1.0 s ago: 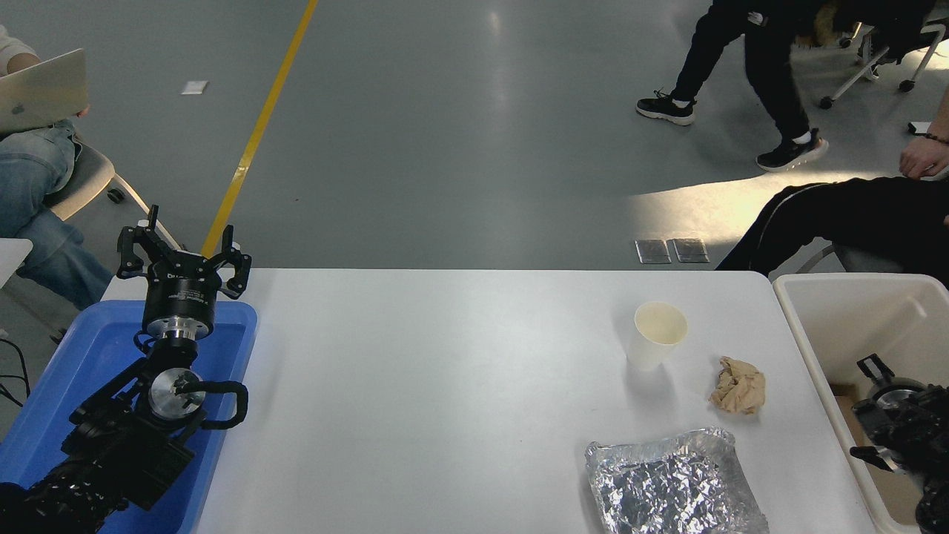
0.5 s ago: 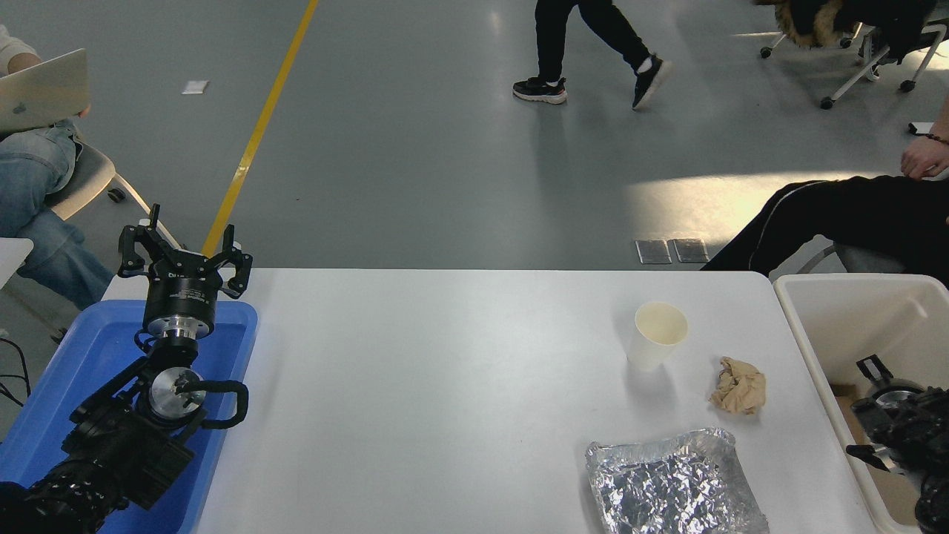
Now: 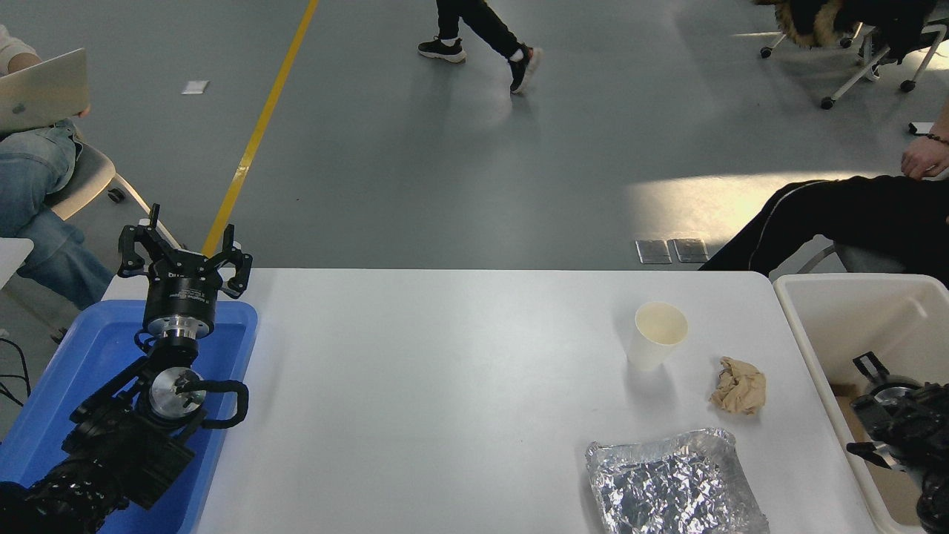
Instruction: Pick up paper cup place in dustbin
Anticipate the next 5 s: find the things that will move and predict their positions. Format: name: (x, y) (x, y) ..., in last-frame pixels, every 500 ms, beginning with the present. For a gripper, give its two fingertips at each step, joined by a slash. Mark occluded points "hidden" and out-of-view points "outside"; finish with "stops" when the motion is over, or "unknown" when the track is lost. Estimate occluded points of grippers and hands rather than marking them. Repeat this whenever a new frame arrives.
robot's right gripper: (888, 377)/(901, 394) (879, 343)/(914, 387) (838, 276)/(895, 318) (731, 220)/(804, 244) (707, 229)/(798, 243) (699, 254)/(784, 265) (708, 258)/(772, 276) (699, 305)/(756, 326) (673, 317)/(725, 336) (663, 330)/(709, 343) (667, 352)/(667, 352)

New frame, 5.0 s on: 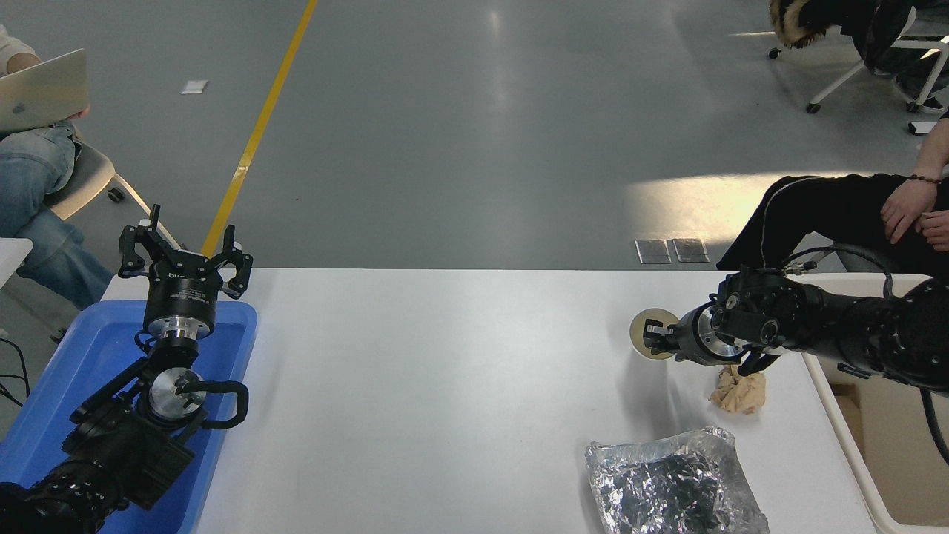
white paper cup: (651, 337) (651, 331) (686, 302) (721, 258) (744, 249) (834, 261) (888, 306) (900, 376) (909, 393) hidden hidden
robot's right gripper: (666, 352)/(666, 352) (662, 338)/(662, 338) (697, 313)/(697, 313) (741, 275)/(741, 275) (767, 265)/(767, 265) (860, 281)/(860, 281) (915, 323)/(915, 323) (935, 389)/(935, 389) (916, 388)/outside (889, 340)/(946, 383) (792, 272)/(851, 305)

